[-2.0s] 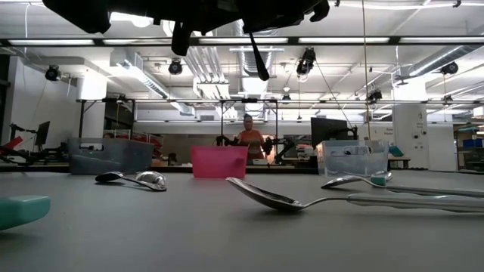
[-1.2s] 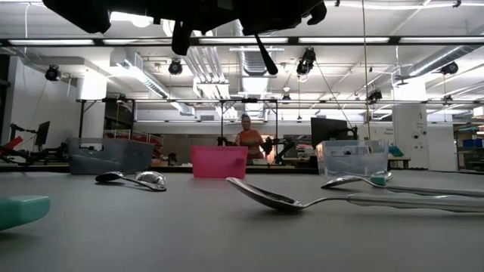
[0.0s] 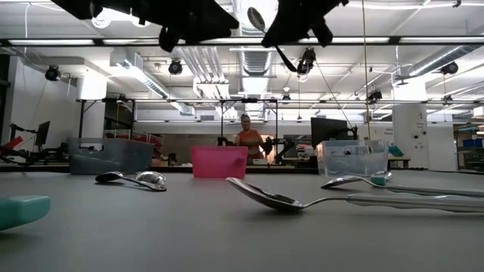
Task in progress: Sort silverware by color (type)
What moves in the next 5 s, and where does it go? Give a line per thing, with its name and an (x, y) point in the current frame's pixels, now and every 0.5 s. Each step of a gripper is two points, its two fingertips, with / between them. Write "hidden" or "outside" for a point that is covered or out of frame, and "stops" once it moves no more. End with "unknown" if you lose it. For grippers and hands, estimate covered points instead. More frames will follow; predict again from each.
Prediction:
small metal spoon: (272, 40) (296, 81) (329, 115) (347, 137) (350, 151) (351, 160) (351, 165) (352, 167) stops
robot's left gripper: (229, 31)/(235, 24) (211, 4)/outside (201, 4)/(207, 1) (199, 10)/(205, 8) (198, 10)/(205, 9) (199, 11)/(205, 9) (199, 11)/(205, 9) (199, 11)/(205, 9) (199, 11)/(205, 9) (199, 11)/(205, 9) (191, 49)/(196, 47)
robot's right gripper: (264, 47)/(264, 47) (294, 89)/(294, 89) (332, 118)/(332, 118) (348, 139)/(348, 139) (350, 152)/(350, 152) (348, 162)/(349, 162) (348, 168)/(348, 168) (345, 169)/(345, 169) (344, 169)/(345, 169) (342, 168)/(346, 169) (326, 132)/(329, 133)

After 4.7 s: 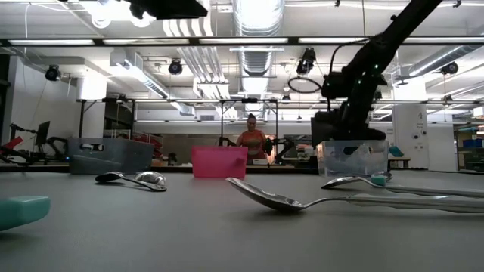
large spoon with clear handle: (355, 199) (355, 199) (355, 199) (355, 199) (355, 199) (355, 199) (355, 199) (355, 199) (355, 199) (354, 198) (340, 160)
robot's left gripper: (199, 15)/(205, 13) (181, 72)/(185, 70) (166, 85)/(167, 74) (154, 69)/(155, 54) (134, 50)/(132, 29) (70, 103)/(68, 88) outside (11, 36)/outside (48, 39)/(21, 12) (67, 41)/(49, 18) (100, 38)/(89, 20)
robot's right gripper: (336, 158)/(341, 159) (321, 112)/(323, 113) (311, 68)/(312, 71) (331, 51)/(329, 57) (338, 82)/(335, 87) (313, 82)/(309, 88) (300, 78)/(296, 83) (333, 92)/(320, 101) (397, 188)/(362, 189) (370, 225)/(353, 218) (352, 202)/(351, 202)

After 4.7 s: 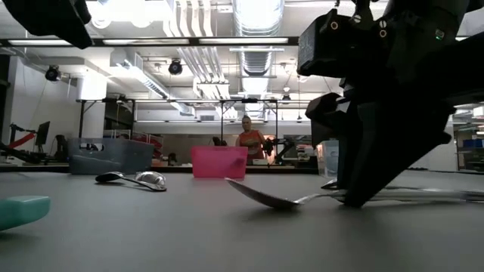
large spoon with clear handle: (352, 196) (331, 136) (287, 82) (244, 29) (234, 32) (225, 29) (224, 29) (217, 32) (193, 31) (190, 25) (193, 21)
robot's left gripper: (83, 41)/(69, 20) (106, 24)/(93, 6) outside outside outside outside outside outside outside outside outside
robot's right gripper: (355, 220)/(350, 217) (326, 143)/(325, 143) (262, 35)/(262, 35) (231, 9)/(231, 9) (225, 19)/(226, 20) (216, 15)/(216, 15) (216, 18)/(216, 19) (209, 22)/(221, 27) (201, 14)/(208, 29) (189, 38)/(195, 53) (190, 40)/(191, 42)

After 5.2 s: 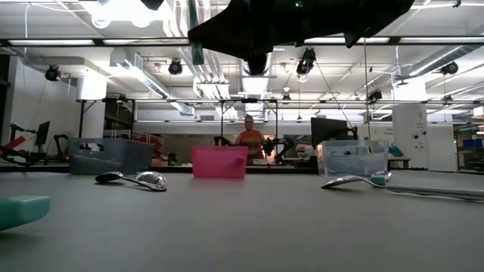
large spoon with clear handle: (194, 20) (198, 20) (202, 20) (211, 22) (220, 25) (228, 27) (229, 29) (219, 32) (171, 56) (141, 86) (128, 112)
robot's left gripper: outside outside outside outside (217, 2)/outside (224, 6)/outside outside (220, 1)/(220, 1) (172, 52)/(172, 52) (138, 88)/(138, 88) (135, 97)/(135, 97)
robot's right gripper: (190, 39)/(191, 40) (189, 33)/(191, 36) (192, 33)/(193, 34) (214, 42)/(216, 43) (220, 47)/(222, 48) (221, 48)/(223, 49) (222, 49)/(223, 50) (218, 47)/(230, 52) (240, 48)/(250, 51) (253, 52)/(262, 53) (262, 71)/(271, 69)

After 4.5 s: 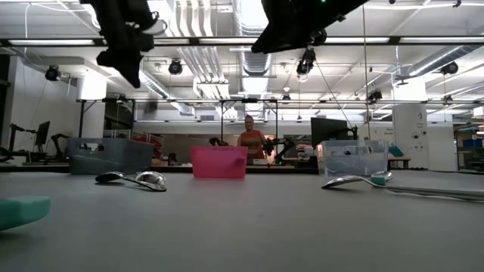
large spoon with clear handle: (141, 86) (128, 112) (115, 137) (103, 159) (100, 164) stops
robot's left gripper: (138, 88)/(138, 88) (135, 97)/(135, 97) (131, 105)/(131, 105) (127, 134)/(127, 134) (120, 137)/(123, 137) (154, 111)/(157, 110) (165, 83)/(167, 81) (168, 77)/(170, 75) (174, 72)/(175, 69) stops
robot's right gripper: (253, 52)/(262, 53) (262, 71)/(271, 69) (264, 78)/(273, 77) (266, 80)/(274, 79) (267, 83)/(275, 82) (277, 103)/(285, 108) (316, 120)/(325, 128) (410, 134)/(413, 136) outside outside outside

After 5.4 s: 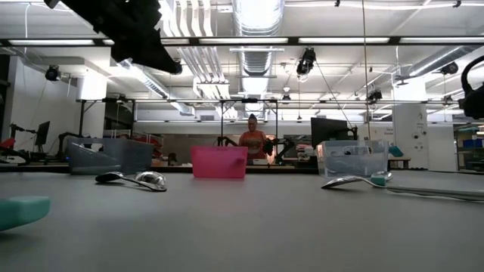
metal fork: hidden hidden hidden (470, 176) (450, 151) (384, 101) (330, 74) (325, 87) (345, 117) (355, 139) (355, 150)
robot's left gripper: (173, 70)/(175, 68) (177, 64)/(179, 63) (178, 62)/(181, 61) (178, 62)/(181, 61) (180, 59)/(182, 58) (180, 59)/(182, 58) (180, 59)/(182, 58) (180, 59)/(182, 58) (179, 61)/(181, 60) stops
robot's right gripper: outside outside outside outside (474, 159)/(474, 159) (382, 101)/(382, 101) (318, 68)/(318, 68) (318, 88)/(318, 88) (341, 122)/(341, 122) (354, 141)/(354, 141) (351, 152)/(351, 152)

